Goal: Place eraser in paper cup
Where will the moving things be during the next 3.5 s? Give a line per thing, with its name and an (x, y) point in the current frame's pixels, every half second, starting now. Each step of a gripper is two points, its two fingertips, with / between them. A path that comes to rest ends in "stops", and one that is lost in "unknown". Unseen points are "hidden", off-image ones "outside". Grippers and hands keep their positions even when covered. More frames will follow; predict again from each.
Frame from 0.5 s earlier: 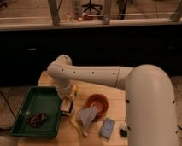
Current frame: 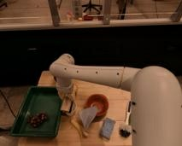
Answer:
robot gripper: (63, 102)/(72, 103) (62, 102)/(71, 103) (62, 102)/(71, 103) (60, 102)/(71, 103) (58, 100)/(74, 102) (57, 99)/(77, 102) (55, 98)/(79, 101) (55, 98)/(79, 101)

